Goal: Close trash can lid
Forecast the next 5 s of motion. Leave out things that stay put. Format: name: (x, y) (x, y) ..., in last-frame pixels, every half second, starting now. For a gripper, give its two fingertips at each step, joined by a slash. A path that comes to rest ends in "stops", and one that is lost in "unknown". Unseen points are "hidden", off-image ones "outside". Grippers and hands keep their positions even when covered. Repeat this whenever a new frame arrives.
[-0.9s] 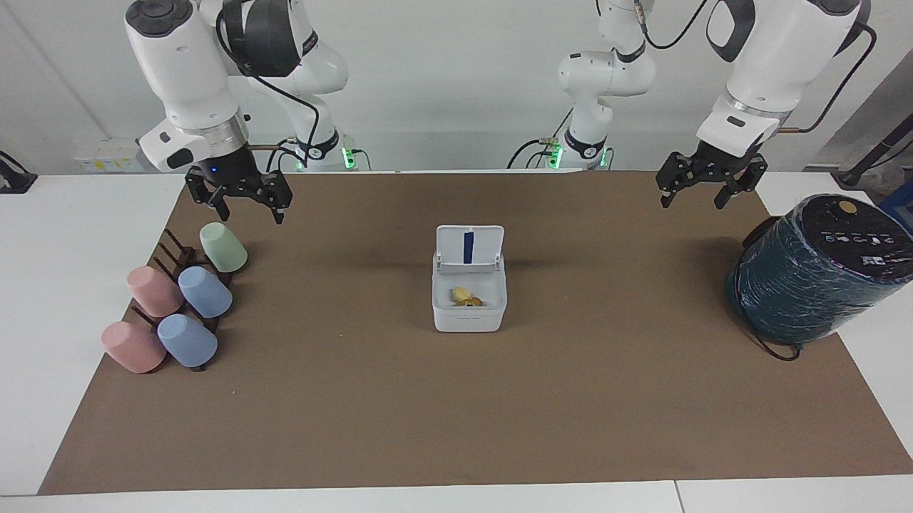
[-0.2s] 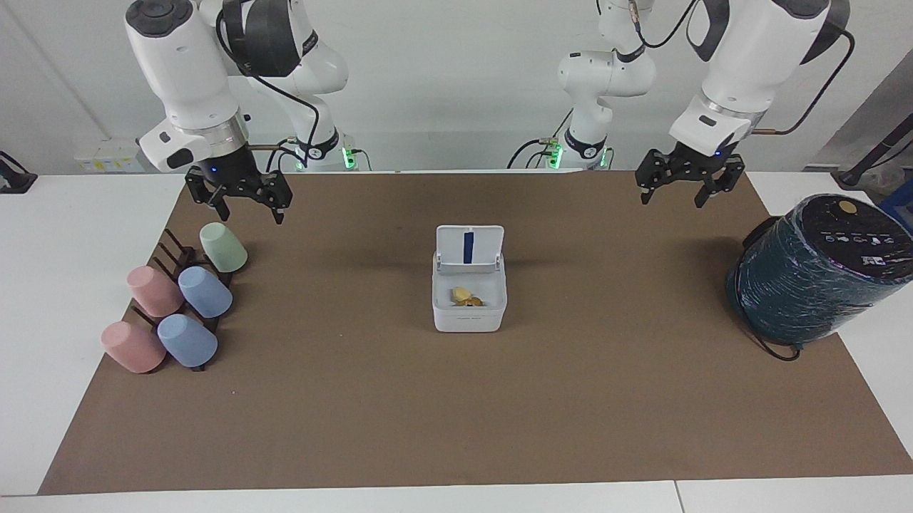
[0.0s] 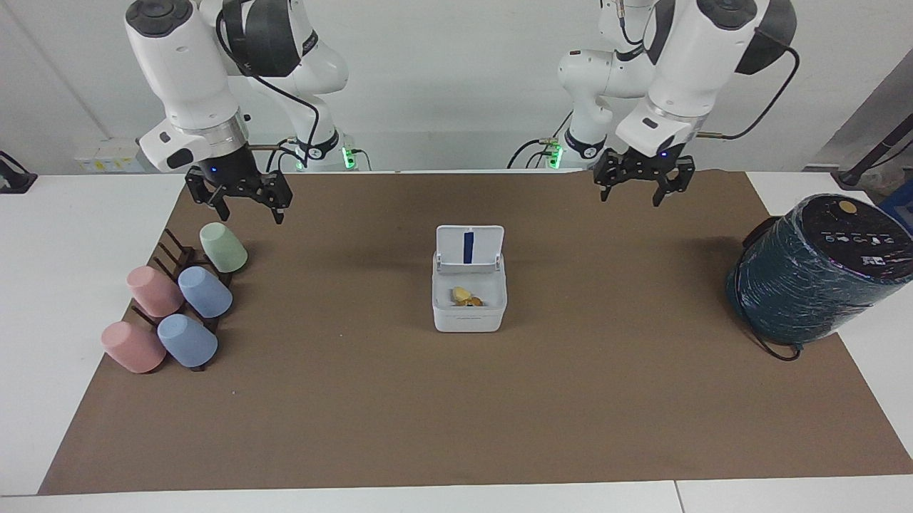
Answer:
white trash can lid: (469, 245) (469, 245) (469, 245) (469, 251) (469, 262) (469, 274) stops
right gripper: (603, 201)/(656, 205) (533, 195)/(553, 197) (486, 205)/(489, 205) (476, 239)/(480, 239) (470, 266)/(474, 266) (466, 281)/(470, 282) (465, 288)/(468, 289) (471, 288)/(474, 289) (520, 271)/(525, 271) (632, 243)/(636, 244) (696, 227)/(700, 228)

